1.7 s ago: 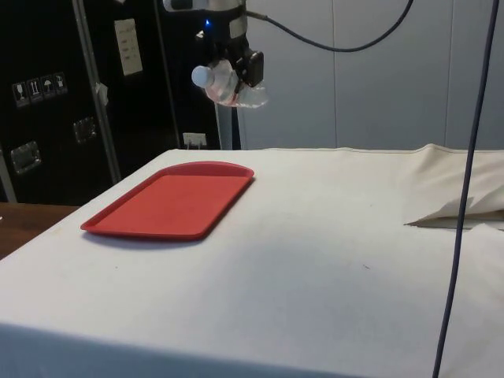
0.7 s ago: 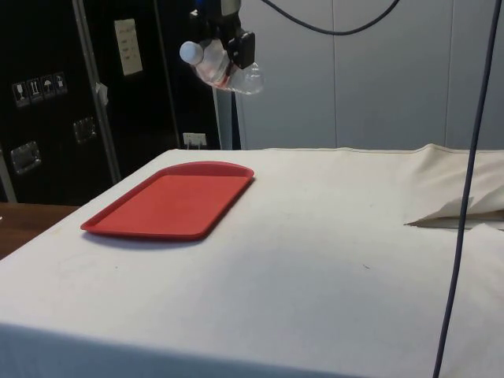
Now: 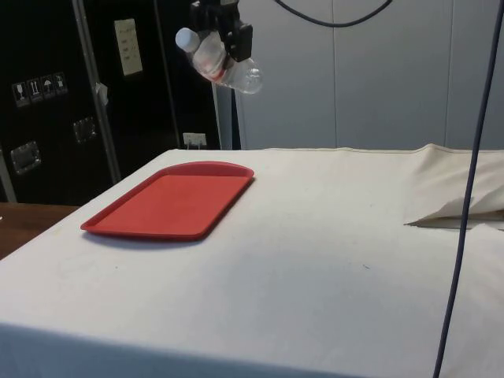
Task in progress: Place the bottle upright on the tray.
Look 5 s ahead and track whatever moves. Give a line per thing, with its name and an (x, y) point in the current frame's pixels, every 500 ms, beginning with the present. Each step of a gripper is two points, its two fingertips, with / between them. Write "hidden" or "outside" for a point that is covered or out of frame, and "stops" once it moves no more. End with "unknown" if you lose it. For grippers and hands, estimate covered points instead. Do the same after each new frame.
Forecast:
clear plastic bottle: (220, 64) (215, 66) (212, 70) (208, 72) (203, 73) (199, 74) (194, 73) (189, 71) (185, 69) (183, 68) (180, 68)
black robot gripper: (225, 68)/(202, 57) (220, 72)/(200, 60) (215, 76)/(197, 63) (210, 77)/(195, 64) (204, 78)/(192, 65) (199, 77)/(188, 66) (193, 76)/(185, 66) (188, 72)/(182, 64) (184, 69)/(179, 61) (181, 68)/(178, 61) (179, 71)/(177, 63)

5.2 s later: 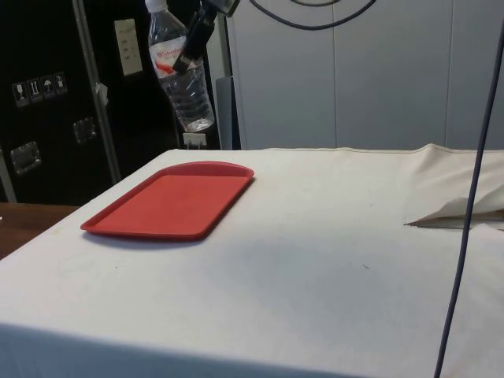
clear plastic bottle: (180, 68) (180, 71) (184, 90) (180, 95) (173, 94) (172, 96) (180, 105) (183, 109) (182, 110) stops
black robot gripper: (178, 72)/(176, 64) (179, 75)/(178, 66) (182, 93)/(181, 83) (178, 99)/(178, 89) (170, 97)/(172, 89) (168, 99)/(171, 90) (176, 107)/(180, 98) (178, 111)/(183, 102) (176, 113)/(183, 103) (174, 114)/(183, 105) (170, 113)/(182, 104)

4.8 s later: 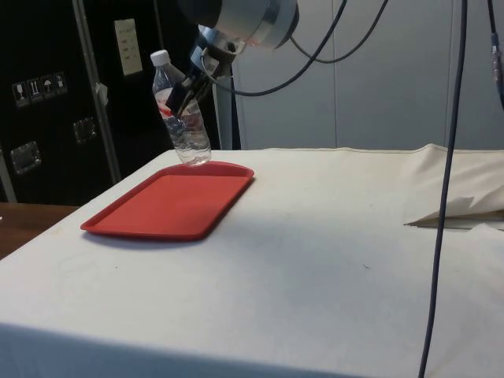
clear plastic bottle: (180, 113) (176, 108) (173, 106) (176, 113) (179, 119) (178, 123) (178, 132) (178, 139) (178, 145) stops
black robot gripper: (172, 115)/(184, 106) (167, 111)/(180, 102) (163, 109)/(178, 101) (165, 116)/(181, 108) (166, 121)/(184, 113) (165, 124)/(184, 117) (163, 135)/(184, 128) (163, 142)/(185, 135) (163, 149)/(185, 142) stops

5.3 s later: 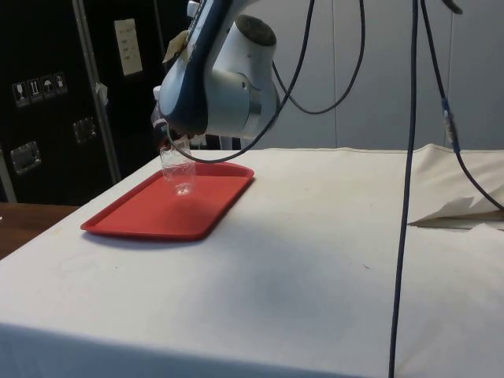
clear plastic bottle: (173, 144) (174, 148) (176, 152) (177, 155) stops
black robot gripper: (160, 148)/(182, 141) (160, 151)/(182, 144) (161, 155)/(183, 148) (161, 158)/(184, 151) (161, 158)/(184, 151) (160, 161)/(186, 151) (158, 162)/(189, 151) (158, 162)/(189, 150) (160, 157)/(191, 146) (161, 150)/(193, 140) (163, 143)/(194, 134)

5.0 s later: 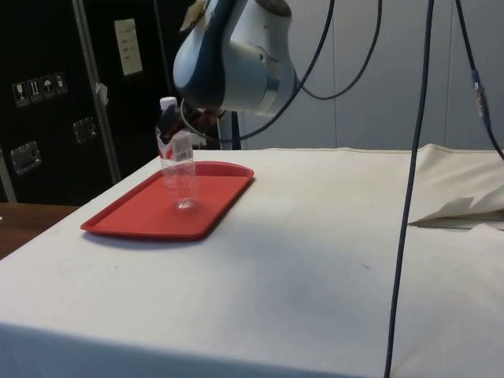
black robot gripper: (163, 143)/(194, 134) (157, 130)/(189, 121) (152, 123)/(182, 113) (152, 122)/(182, 112) (151, 115)/(181, 106) (150, 108)/(180, 100) (149, 99)/(178, 92) (147, 93)/(175, 86) (146, 91)/(172, 83) (145, 90)/(170, 82) (144, 90)/(166, 81)

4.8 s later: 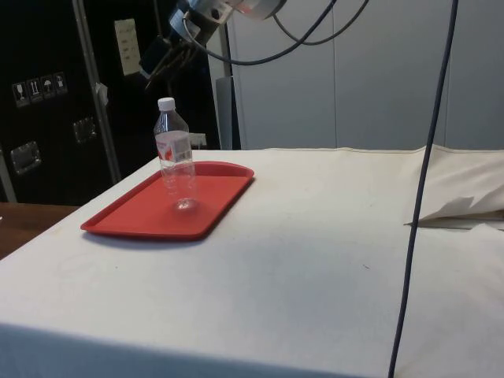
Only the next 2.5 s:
black robot gripper: (145, 89)/(169, 80) (143, 92)/(163, 81) (143, 98)/(158, 83) (142, 90)/(155, 74) (147, 84)/(159, 68) (150, 81)/(161, 65)

